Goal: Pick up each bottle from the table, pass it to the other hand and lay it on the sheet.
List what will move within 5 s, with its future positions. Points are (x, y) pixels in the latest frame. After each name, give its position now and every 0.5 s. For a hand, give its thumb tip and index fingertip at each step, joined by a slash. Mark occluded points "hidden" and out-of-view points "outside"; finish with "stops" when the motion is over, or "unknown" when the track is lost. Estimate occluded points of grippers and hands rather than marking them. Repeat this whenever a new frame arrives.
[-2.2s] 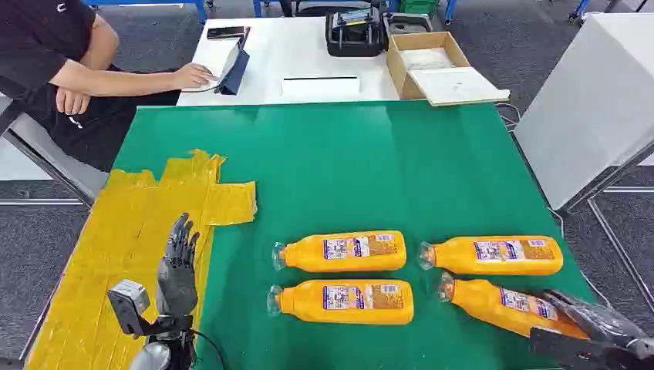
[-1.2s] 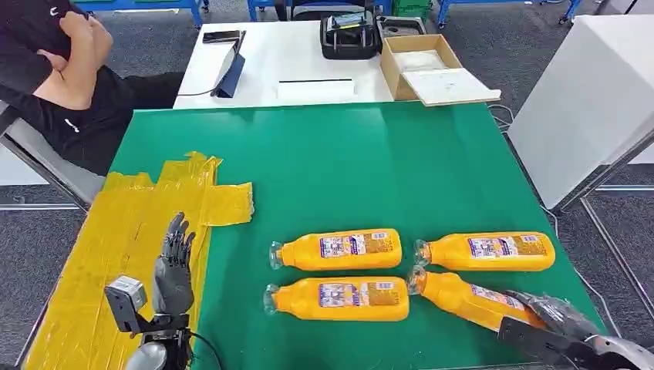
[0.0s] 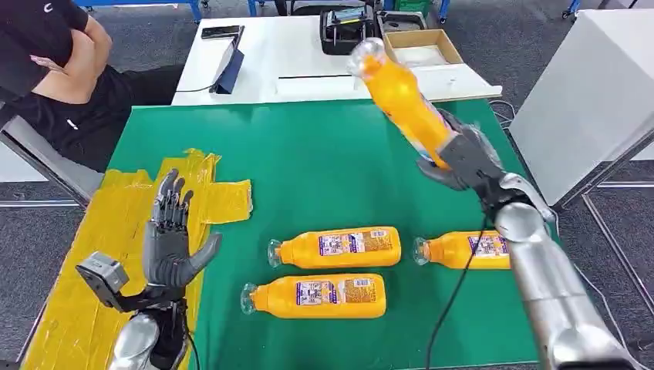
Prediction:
orange juice bottle: (407, 106) (264, 101) (230, 138) (216, 173) (210, 192) (220, 194) (217, 195) (213, 197) (208, 208) (199, 225) (87, 196)
left robot hand: (218, 235)/(175, 170) (243, 209)/(207, 140) (238, 197)/(198, 137) (228, 194)/(187, 142) (224, 196)/(193, 143) (231, 203)/(214, 154) (227, 204)/(213, 156) (221, 204)/(211, 159) (205, 208)/(198, 169) (185, 214)/(177, 182) (100, 188)/(62, 164)
right robot hand: (419, 164)/(433, 107) (289, 162)/(304, 112) (253, 190)/(268, 147) (242, 217)/(256, 176) (236, 235)/(250, 192) (239, 235)/(255, 194) (237, 236)/(252, 195) (235, 237)/(252, 188) (293, 216)/(309, 158) (390, 182)/(403, 118) (463, 191)/(473, 127)

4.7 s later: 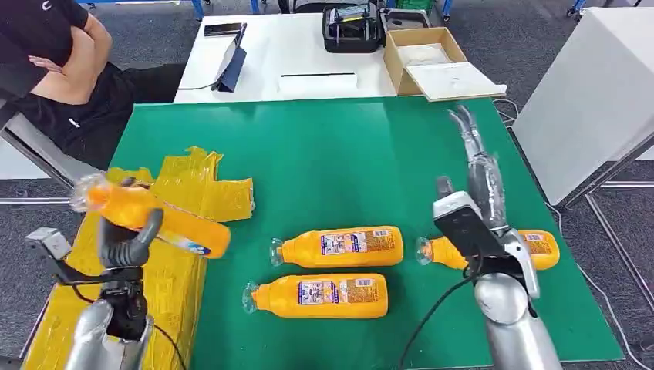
orange juice bottle: (156, 218) (41, 182) (125, 158) (188, 179) (194, 207) (186, 221) (184, 215) (188, 211) (172, 205) (78, 167) (165, 91)
left robot hand: (158, 211)/(131, 180) (61, 173)/(15, 153) (179, 182)/(163, 121) (227, 196)/(229, 146) (230, 218)/(235, 178) (217, 233)/(220, 190) (209, 236)/(202, 190) (191, 219)/(188, 174) (110, 209)/(93, 160) (76, 214)/(47, 157) (77, 215)/(43, 156)
right robot hand: (442, 178)/(451, 110) (477, 200)/(487, 138) (486, 199)/(496, 140) (480, 186)/(484, 127) (472, 180)/(471, 122) (459, 182)/(455, 123) (450, 188)/(446, 129) (455, 204)/(454, 147) (444, 256)/(465, 199) (457, 283)/(473, 234) (475, 263)/(499, 218)
human hand on the left: outside outside outside outside outside (77, 26)/(72, 33) (110, 89)/(115, 99) (144, 164)/(134, 196) (138, 181)/(121, 219) (73, 132)/(105, 151) (162, 103)/(185, 122)
human hand on the right: (44, 59)/(29, 57) (46, 59)/(31, 57) (46, 59)/(32, 57) (44, 60)/(29, 58) (44, 60)/(29, 58) (46, 62)/(30, 59) (87, 77)/(88, 85) (132, 91)/(144, 102) (145, 93)/(158, 101) (148, 95)/(163, 103) (149, 94)/(165, 99)

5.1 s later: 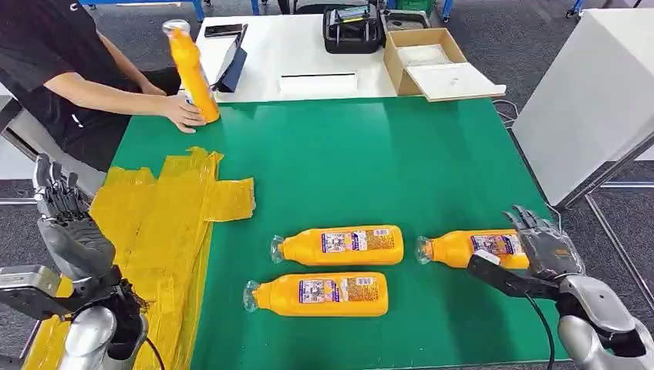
orange juice bottle: (489, 249) (489, 249) (499, 249) (504, 251) (505, 250) (505, 235) (502, 133) (396, 91) (273, 84) (193, 132) (186, 153)
left robot hand: (78, 215)/(43, 155) (72, 212)/(38, 151) (69, 215)/(35, 153) (67, 216)/(33, 152) (64, 212)/(32, 146) (72, 206)/(72, 143) (126, 209)/(117, 147) (180, 198)/(164, 134) (220, 180)/(199, 119) (214, 155)/(188, 114) (212, 167)/(188, 111)
right robot hand: (478, 258)/(505, 213) (480, 261)/(503, 221) (498, 264)/(516, 229) (507, 267)/(525, 235) (509, 265)/(532, 240) (525, 272)/(540, 233) (518, 184)/(538, 134) (420, 147)/(438, 96) (306, 141)/(320, 93) (224, 181)/(244, 142) (214, 202)/(236, 165)
human hand on the left: (188, 99)/(205, 119) (188, 100)/(198, 120) (100, 61)/(99, 74) outside outside outside outside outside outside outside outside
human hand on the right: (149, 93)/(166, 98) (146, 91)/(162, 97) (95, 32)/(103, 28) (70, 12)/(72, 1) (74, 19)/(74, 5) (71, 20)/(72, 5) (62, 20)/(64, 7) (63, 18)/(65, 5) (64, 16)/(67, 3) (60, 14)/(63, 2) (59, 13)/(62, 1)

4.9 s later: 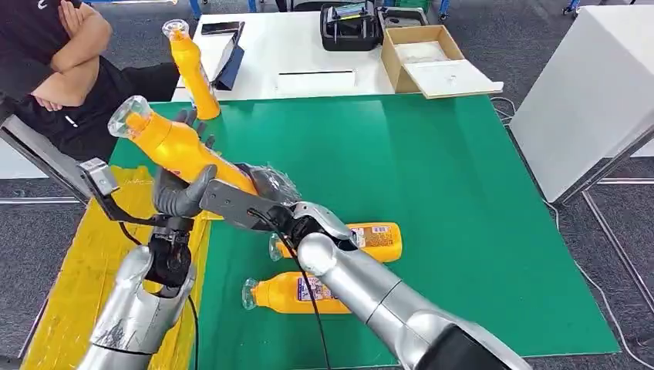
orange juice bottle: (186, 153) (184, 154) (184, 155) (183, 156) (185, 156) (182, 156) (181, 162) (149, 150) (133, 178) (137, 228) (152, 242)
left robot hand: (213, 167)/(188, 110) (212, 167)/(186, 111) (212, 167)/(189, 116) (211, 169)/(190, 125) (212, 168)/(191, 124) (207, 166)/(188, 121) (199, 167)/(177, 119) (174, 174)/(144, 110) (165, 197)/(153, 143) (166, 241)/(166, 195) (177, 258)/(183, 210)
right robot hand: (215, 201)/(237, 165) (213, 203)/(234, 165) (212, 204)/(233, 166) (210, 206)/(231, 166) (210, 208)/(228, 163) (234, 195)/(250, 148) (293, 162)/(306, 115) (366, 145)/(368, 105) (391, 136)/(384, 98) (382, 128)/(372, 90) (371, 124)/(361, 89)

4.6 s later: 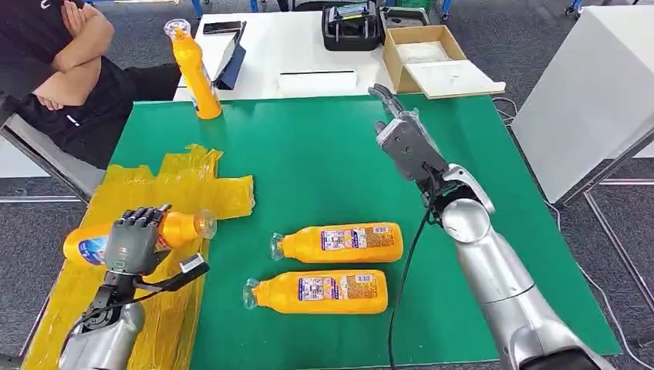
orange juice bottle: (138, 238) (155, 243) (172, 247) (187, 238) (200, 226) (197, 234) (172, 203) (117, 124) (177, 95) (185, 93) (185, 93)
left robot hand: (167, 250)/(169, 205) (179, 260)/(186, 211) (192, 270)/(204, 218) (192, 255)/(183, 202) (190, 233)/(152, 182) (114, 202)/(81, 144) (94, 196)/(67, 136) (98, 200)/(69, 139) (102, 199)/(73, 140) (97, 190)/(67, 133) (95, 187)/(64, 130)
right robot hand: (379, 126)/(369, 89) (369, 124)/(359, 89) (359, 122)/(349, 89) (360, 130)/(352, 98) (365, 140)/(357, 108) (351, 193)/(357, 148) (343, 234)/(345, 179) (337, 265)/(322, 210) (325, 305)/(304, 246) (329, 309)/(321, 259) (338, 318)/(332, 271)
human hand on the left: outside outside outside outside (125, 71)/(143, 73) (165, 171)/(146, 188) (165, 180)/(159, 204) (138, 127)/(150, 149) (176, 110)/(188, 133) (174, 103)/(180, 136) (100, 4)/(108, 12)
human hand on the right: (61, 13)/(64, 1) (67, 12)/(70, 1) (72, 10)/(76, 0) (75, 42)/(75, 44) (78, 82)/(74, 99) (125, 85)/(134, 98) (135, 86)/(148, 98) (128, 85)/(142, 97) (133, 82)/(144, 95) (129, 84)/(141, 96) (106, 84)/(115, 100)

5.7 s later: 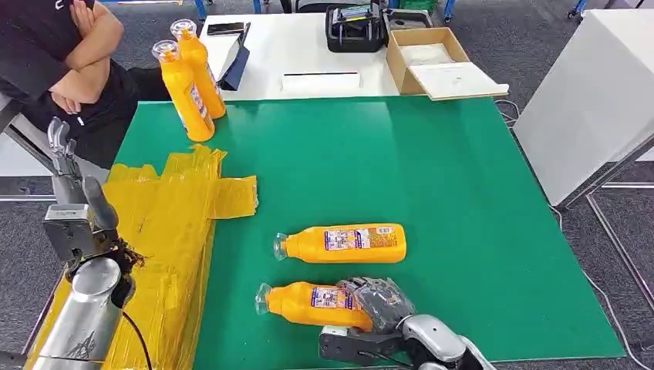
orange juice bottle: (326, 306) (334, 290) (349, 235) (345, 172) (298, 132) (241, 120) (211, 137) (202, 149) (239, 140) (301, 124) (363, 107)
left robot hand: (90, 178)/(64, 123) (100, 175)/(82, 121) (137, 179)/(119, 125) (184, 201)/(156, 138) (220, 212)/(207, 140) (226, 196)/(213, 132) (217, 179)/(191, 128) (214, 175)/(184, 127) (203, 173)/(173, 126) (185, 169)/(154, 123) (167, 165)/(135, 120)
right robot hand: (342, 328)/(337, 284) (360, 316)/(351, 271) (385, 269)/(375, 219) (378, 212)/(372, 155) (331, 176)/(329, 118) (270, 170)/(278, 112) (237, 189)/(250, 132) (226, 202)/(241, 145) (260, 196)/(277, 138) (319, 183)/(337, 124) (377, 169)/(398, 110)

